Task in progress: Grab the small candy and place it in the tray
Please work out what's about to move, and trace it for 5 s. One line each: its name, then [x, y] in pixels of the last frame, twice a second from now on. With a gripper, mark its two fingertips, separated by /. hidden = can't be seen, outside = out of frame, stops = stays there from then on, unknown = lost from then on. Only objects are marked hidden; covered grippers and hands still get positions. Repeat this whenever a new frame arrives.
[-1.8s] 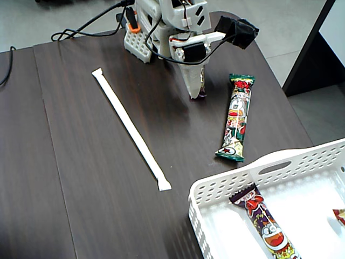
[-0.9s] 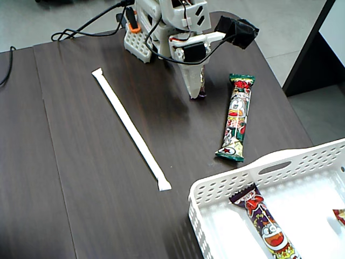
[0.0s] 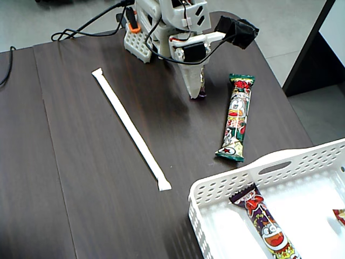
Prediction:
small red and white candy: [342, 218] [342, 218] [342, 218] [342, 218] [342, 218] [342, 218] [342, 218] [342, 218] hidden [192, 156] [192, 156]

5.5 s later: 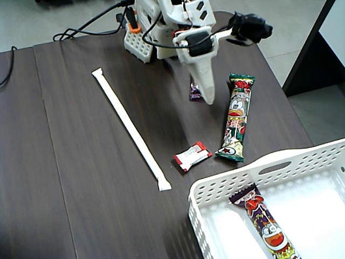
small red and white candy: [192, 156] [192, 156] [192, 156] [192, 156] [192, 156] [192, 156] [192, 156] [192, 156] [192, 156] [197, 153] [207, 143]
white robot gripper: [210, 104]/[208, 100] [204, 93]/[202, 90] [186, 114]/[184, 109] [182, 141]/[180, 133] [193, 156]/[187, 144] [204, 165]/[192, 147] [199, 169]/[188, 148] [199, 168]/[190, 150] [198, 166]/[191, 152] [201, 162]/[195, 149] [212, 152]/[204, 140]

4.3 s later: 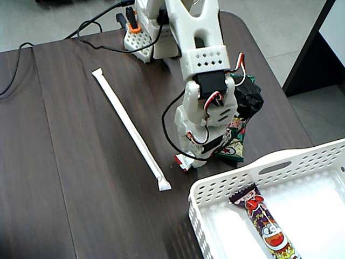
small red and white candy: [192, 156] [203, 147] [237, 141] [308, 140] [322, 206] [321, 224] [320, 231] stops
white robot gripper: [197, 166]/[192, 153] [208, 156]/[200, 143] [242, 149]/[233, 138] [313, 147]/[302, 138] [325, 214]/[316, 203] [327, 201]/[317, 191] [303, 161]/[299, 153] [261, 122]/[259, 117] [227, 101]/[224, 97] [206, 90]/[203, 87] [198, 83]/[196, 80]

